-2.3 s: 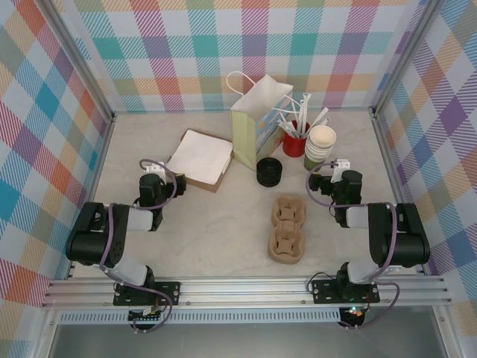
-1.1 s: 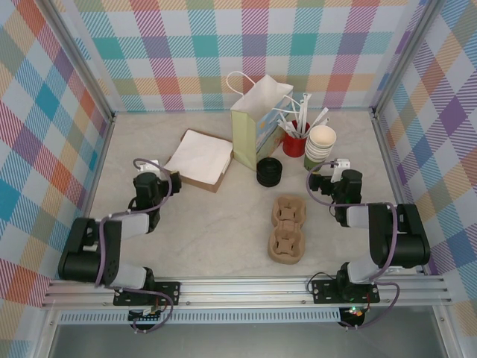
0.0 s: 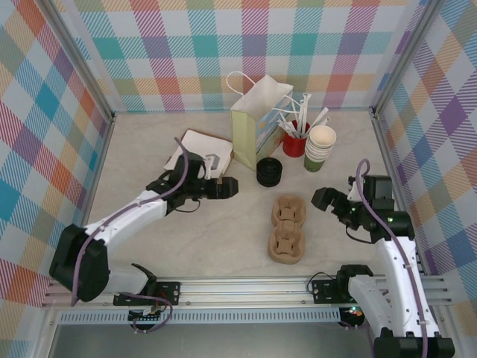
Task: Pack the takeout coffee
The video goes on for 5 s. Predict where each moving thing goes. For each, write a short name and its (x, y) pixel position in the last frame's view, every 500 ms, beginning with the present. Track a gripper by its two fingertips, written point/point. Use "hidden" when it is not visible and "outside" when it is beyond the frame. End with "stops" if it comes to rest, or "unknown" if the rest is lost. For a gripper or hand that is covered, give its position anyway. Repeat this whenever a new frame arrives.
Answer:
cardboard tray of white napkins: (199, 160) (198, 159) (192, 150) (185, 141) stops
brown pulp cup carrier: (287, 229) (287, 229) (287, 229) (287, 229) (290, 220) (297, 203) stops
robot's left gripper: (217, 187)/(236, 186) (229, 183)/(249, 180) (219, 169)/(239, 165) (203, 158)/(222, 152) (188, 162)/(210, 155) (169, 173)/(193, 167) (167, 186)/(189, 177) stops
robot's right gripper: (314, 198)/(335, 211) (312, 208)/(332, 222) (308, 210)/(327, 223) (295, 209)/(316, 220) (298, 203)/(320, 212) (308, 183)/(329, 192) (319, 165)/(342, 174) (332, 133)/(346, 141) (332, 135)/(342, 140) (332, 137)/(338, 140) (335, 139)/(335, 139)

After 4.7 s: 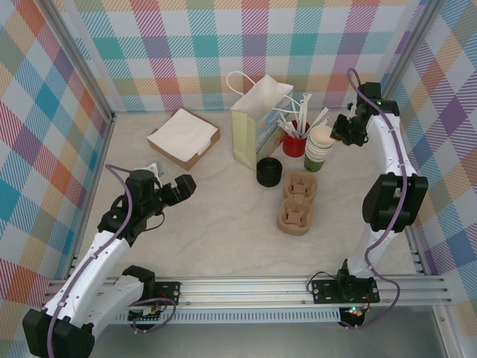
green paper cup: (320, 142) (322, 141) (328, 128) (305, 136) (257, 186) (245, 204) (242, 209) stops
robot's left gripper: (169, 191)/(191, 181) (168, 187)/(190, 177) (173, 182)/(194, 173) (179, 181)/(198, 173) stops
robot's right gripper: (333, 138)/(336, 139) (336, 139)/(337, 139) (344, 126)/(344, 126) (322, 134)/(323, 134) (272, 180)/(272, 180) (254, 198)/(254, 198) (250, 202)/(253, 202) (258, 187)/(266, 186) (279, 166)/(287, 166) stops

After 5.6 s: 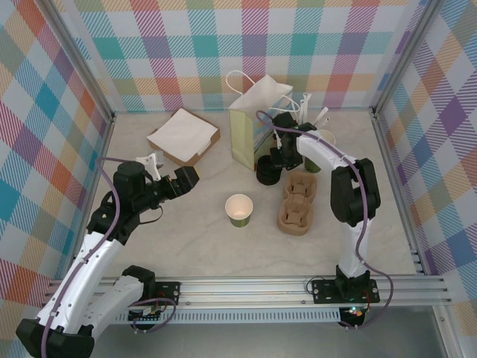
black cup lid: (270, 166) (275, 162) (271, 168) (267, 170) (265, 173) (264, 175) (268, 171) (273, 168) (270, 170) (266, 173) (260, 178)
robot's left gripper: (178, 181)/(197, 172) (195, 182)/(210, 172) (236, 179)/(250, 166) (253, 175)/(265, 167) (254, 178)/(262, 174) (252, 179)/(256, 179) (238, 175)/(243, 177) (248, 179)/(252, 183) (250, 178)/(254, 181) (244, 175)/(260, 189) (199, 168)/(228, 173)
robot's right gripper: (279, 165)/(281, 165) (284, 162)/(287, 162) (280, 167)/(283, 167) (273, 171)/(275, 170) (271, 172)/(273, 172) (266, 174)/(273, 173) (270, 162)/(279, 169) (258, 165)/(264, 178) (257, 170)/(261, 176) stops

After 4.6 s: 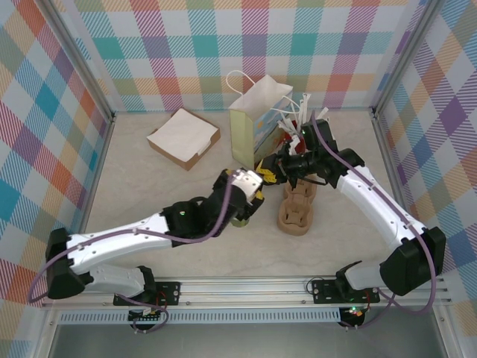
black cup lid: (265, 174) (259, 178) (253, 176) (245, 177) (241, 179) (240, 178) (239, 179) stops
robot's left gripper: (235, 174)/(256, 190) (196, 171)/(222, 168) (215, 188)/(224, 165) (225, 189)/(232, 165) (234, 188)/(240, 165) (234, 187)/(239, 165) (235, 185)/(238, 166) (230, 187)/(235, 168) stops
robot's right gripper: (258, 170)/(259, 173) (258, 171)/(260, 172) (250, 173)/(250, 173) (244, 176)/(245, 176) (239, 180)/(240, 180) (238, 178)/(238, 178) (237, 178)/(238, 178) (235, 185)/(239, 186) (229, 187)/(234, 187) stops

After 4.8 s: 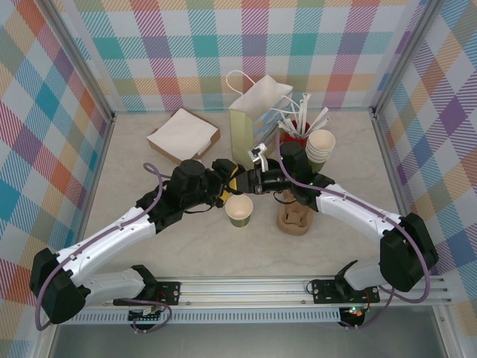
black cup lid: (236, 180) (236, 180) (234, 181) (232, 182) (231, 185) (231, 191) (238, 201) (237, 205) stops
robot's left gripper: (230, 188)/(236, 168) (231, 189)/(237, 169) (232, 189)/(238, 170) (231, 189)/(237, 171) (218, 188)/(230, 173) (220, 192)/(237, 183) (227, 197)/(245, 195) (227, 201)/(245, 200) (229, 203)/(248, 202) stops
robot's right gripper: (230, 185)/(232, 186) (230, 186)/(233, 187) (231, 187)/(233, 187) (230, 189)/(234, 189) (242, 198)/(252, 195) (282, 190)/(300, 191) (293, 192)/(320, 194) stops

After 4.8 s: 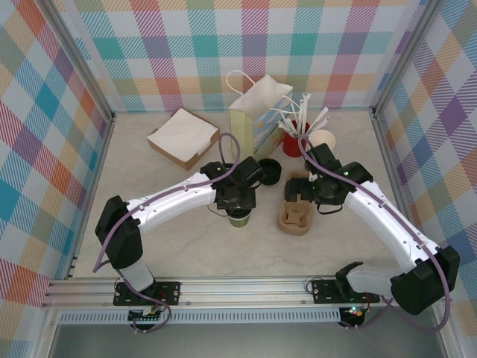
robot's right gripper: (291, 194)/(320, 196) (291, 194)/(320, 196) (291, 194)/(319, 196) (289, 195)/(317, 197) (287, 196)/(315, 198) (285, 197)/(313, 199) (280, 197)/(305, 199) (278, 197)/(303, 199) (278, 197)/(302, 200) (269, 197)/(285, 200) (268, 197)/(280, 200)

